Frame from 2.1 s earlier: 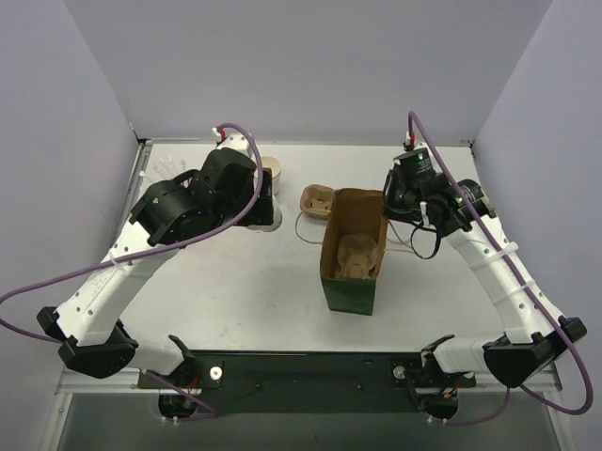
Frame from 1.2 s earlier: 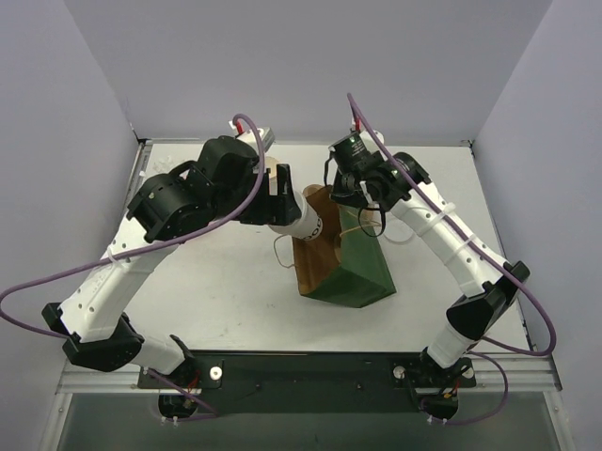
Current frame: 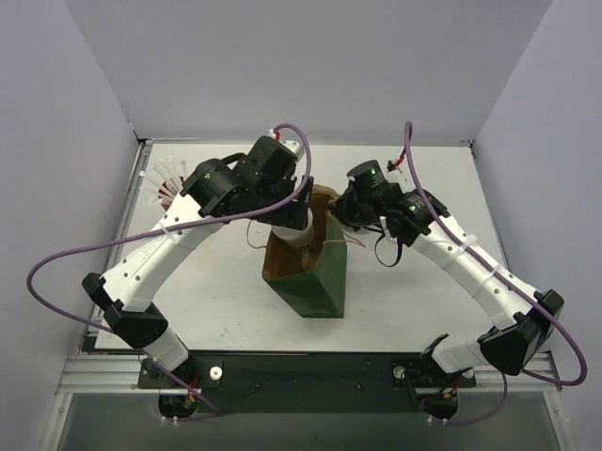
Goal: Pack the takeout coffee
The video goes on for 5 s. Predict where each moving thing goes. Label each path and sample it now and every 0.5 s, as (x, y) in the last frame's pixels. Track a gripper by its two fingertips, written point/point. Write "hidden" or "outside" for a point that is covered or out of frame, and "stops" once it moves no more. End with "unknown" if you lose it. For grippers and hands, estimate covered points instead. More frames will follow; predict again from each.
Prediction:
green paper bag: (308, 255) (295, 254) (293, 254) stops
white lidded coffee cup: (294, 226) (296, 238) (294, 243) (290, 250) (288, 255) (287, 259) (286, 261) hidden hidden hidden hidden
brown pulp cup carrier: (309, 261) (296, 261) (294, 261) (293, 261) (293, 261) (293, 261) hidden hidden hidden hidden hidden
robot's left gripper: (273, 216)/(305, 223) (279, 229)/(310, 238) (278, 232)/(309, 242) (275, 239)/(305, 250) (274, 245)/(303, 256) (275, 247)/(304, 259) (271, 255)/(299, 267) (272, 256)/(300, 269) stops
robot's right gripper: (328, 206)/(330, 208) (330, 212)/(332, 216) (332, 210)/(341, 221) (334, 202)/(346, 211) (332, 202)/(345, 209) (329, 209)/(334, 211) (330, 208)/(333, 209) (332, 209)/(335, 210) (330, 208)/(338, 212) (334, 205)/(348, 210) (346, 193)/(360, 201)

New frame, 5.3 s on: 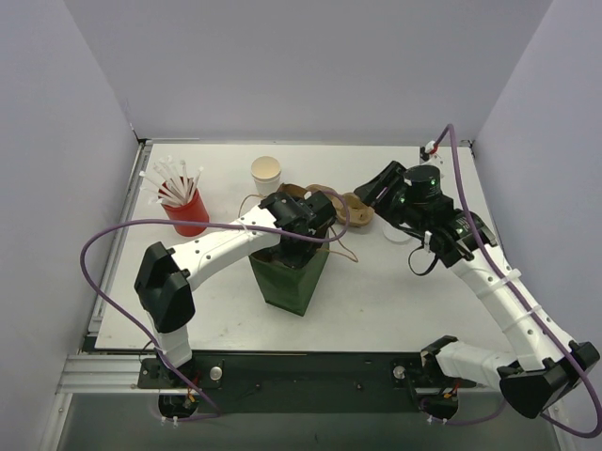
robot's right gripper: (357, 191)/(370, 201) (355, 193)/(369, 203) (352, 195)/(365, 205) (351, 197)/(365, 207) (351, 197)/(365, 207) (345, 202)/(358, 210) stops

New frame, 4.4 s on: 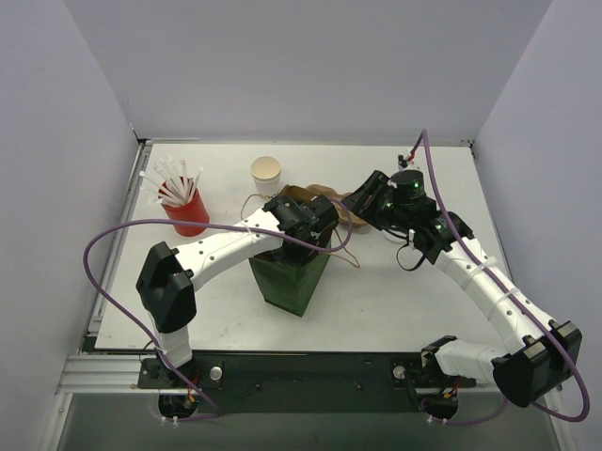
robot's right gripper: (342, 202)/(354, 210) (342, 202)/(354, 210) (343, 202)/(355, 210) (341, 202)/(355, 212) (342, 200)/(358, 212) (343, 204)/(357, 217) (342, 203)/(354, 215) (337, 208)/(348, 219) (336, 213)/(348, 223) stops

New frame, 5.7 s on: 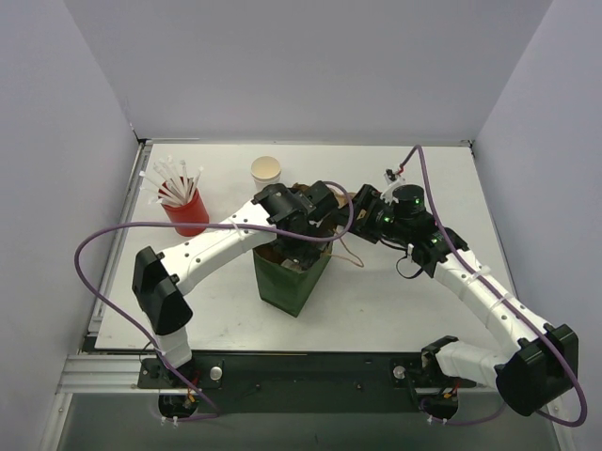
white wrapped straw: (186, 189) (186, 189) (186, 189) (186, 189) hidden hidden hidden hidden hidden (190, 172) (207, 160)
robot's left gripper: (274, 250)/(303, 267) (274, 239)/(305, 256) (273, 230)/(306, 247) (251, 201)/(289, 211) (204, 182)/(232, 177) (201, 167)/(220, 164) (192, 164)/(211, 161) (195, 169)/(205, 168) (198, 167)/(198, 167) (193, 151)/(193, 151) (197, 121)/(197, 121)
robot's right gripper: (330, 217)/(345, 226) (329, 218)/(344, 226) (328, 217)/(344, 226) (326, 212)/(343, 221) (326, 203)/(346, 213) (346, 199)/(367, 209) (348, 200)/(369, 210) (349, 201)/(369, 211) (349, 202)/(369, 211) (348, 204)/(369, 214) (353, 204)/(374, 213)

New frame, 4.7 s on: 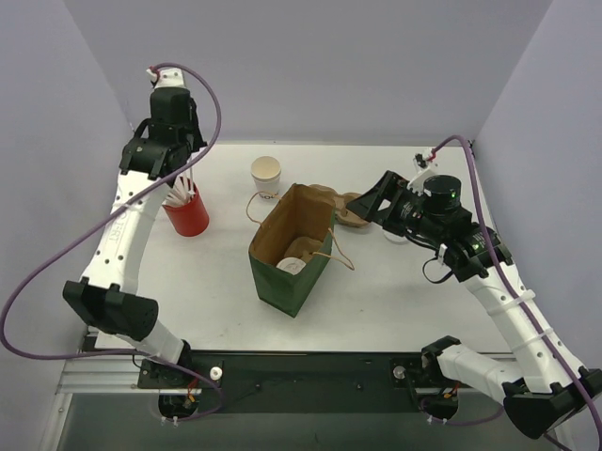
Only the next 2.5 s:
white wrapped straw: (190, 172) (219, 151) (265, 189) (293, 220) (293, 230) (293, 235)
robot's left gripper: (189, 136)/(189, 136) (204, 121)/(204, 121) (259, 149)/(259, 149) (290, 181)/(301, 185) (257, 168)/(289, 174) (219, 182)/(254, 183)
robot's right gripper: (349, 204)/(370, 214) (356, 205)/(378, 214) (360, 205)/(381, 215) (359, 208)/(381, 219) (358, 210)/(382, 221) (360, 212)/(383, 223)

